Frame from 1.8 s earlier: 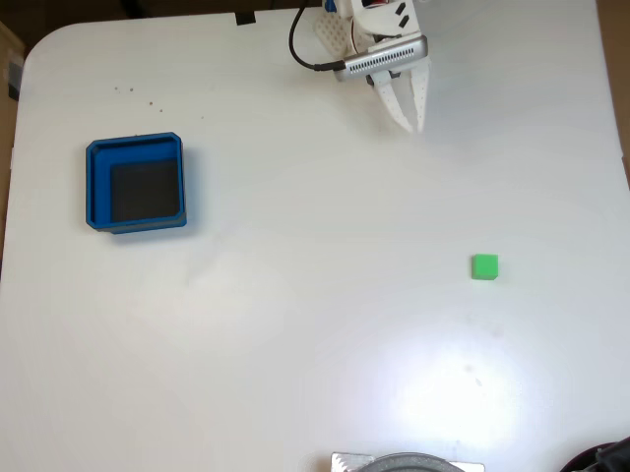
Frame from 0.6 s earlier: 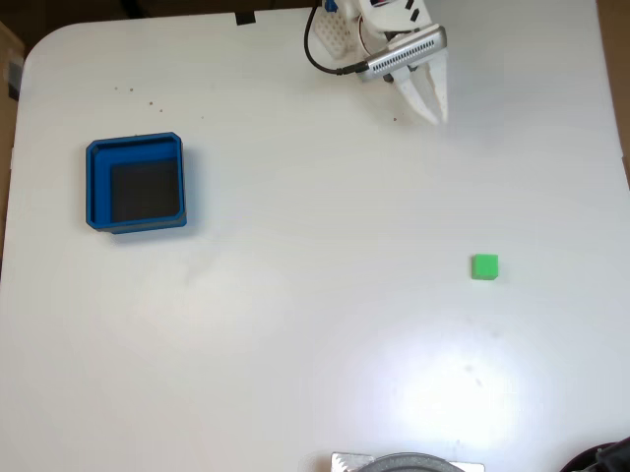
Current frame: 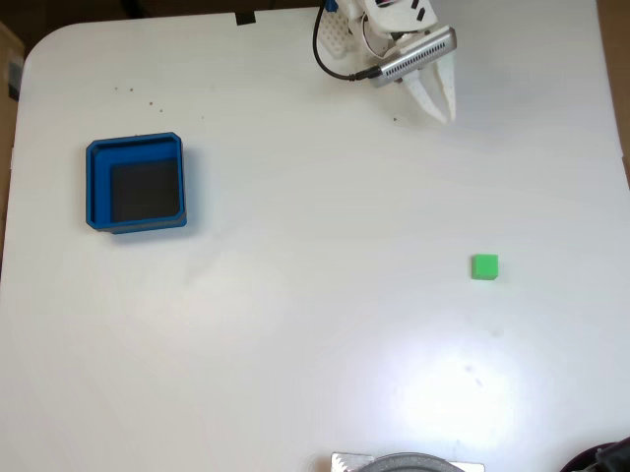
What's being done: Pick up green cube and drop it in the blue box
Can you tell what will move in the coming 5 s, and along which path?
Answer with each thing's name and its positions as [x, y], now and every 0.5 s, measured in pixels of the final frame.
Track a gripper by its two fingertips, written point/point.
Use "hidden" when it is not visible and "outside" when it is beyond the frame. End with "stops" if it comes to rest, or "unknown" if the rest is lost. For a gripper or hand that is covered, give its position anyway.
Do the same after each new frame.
gripper: [453, 118]/[452, 118] [469, 119]/[468, 119] [494, 139]/[494, 140] [512, 175]/[511, 176] [506, 211]/[506, 211] [509, 232]/[509, 232] [501, 238]/[500, 238] [497, 244]/[497, 244] [484, 256]/[482, 257] [485, 258]/[468, 263] [499, 251]/[477, 259]

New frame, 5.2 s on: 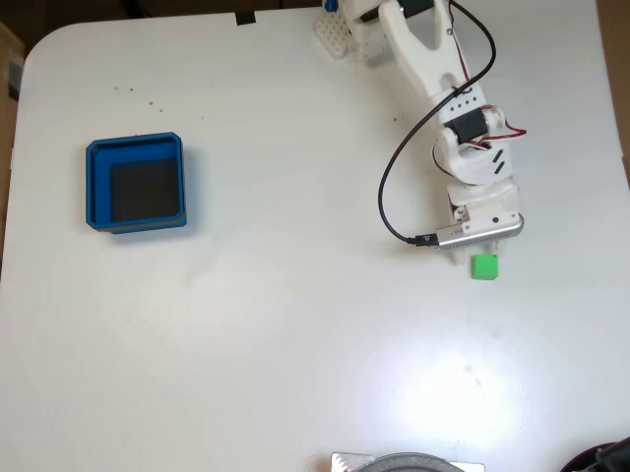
green cube: [484, 266] [484, 266] [487, 266] [488, 266] [488, 266] [487, 266] [484, 266] [485, 266] [483, 261] [476, 231] [462, 179]
gripper: [502, 256]/[480, 265] [501, 260]/[478, 269] [514, 255]/[491, 266] [512, 260]/[489, 271] [512, 263]/[489, 274] [509, 271]/[486, 281] [502, 274]/[479, 284] [501, 274]/[489, 279] [500, 273]/[490, 277] [493, 244]/[482, 248] [494, 180]/[481, 185]

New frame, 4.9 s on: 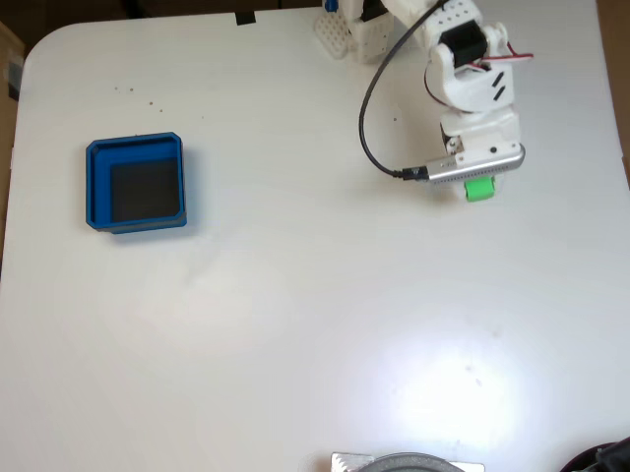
green cube: [479, 186] [394, 150] [269, 110] [203, 107] [172, 128] [137, 142] [134, 145] [132, 156] [130, 162] [139, 176] [136, 189]
gripper: [498, 197]/[485, 202] [433, 149]/[419, 152] [257, 135]/[244, 130] [197, 114]/[186, 107] [184, 156]/[174, 150] [134, 165]/[126, 157] [135, 166]/[127, 158] [130, 184]/[122, 176] [129, 185]/[121, 177] [129, 185]/[121, 177] [129, 185]/[114, 171]

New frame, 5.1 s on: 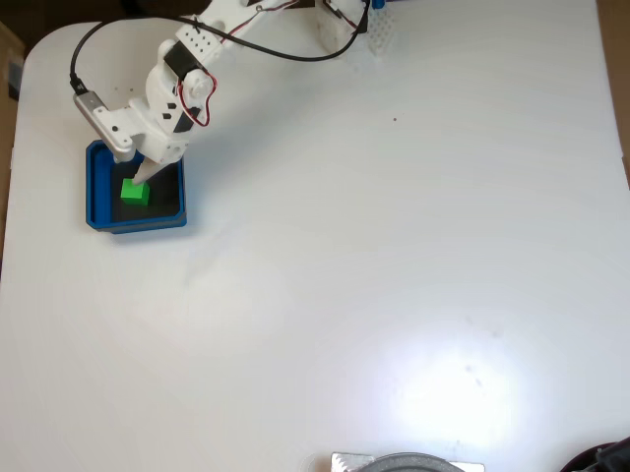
gripper: [129, 185]/[114, 171] [106, 162]/[89, 146] [123, 94]/[105, 74] [206, 96]/[188, 80] [241, 104]/[223, 90] [243, 103]/[226, 89] [263, 116]/[243, 103] [367, 140]/[344, 139] [411, 134]/[392, 137] [411, 133]/[404, 134] [411, 132]/[407, 133]

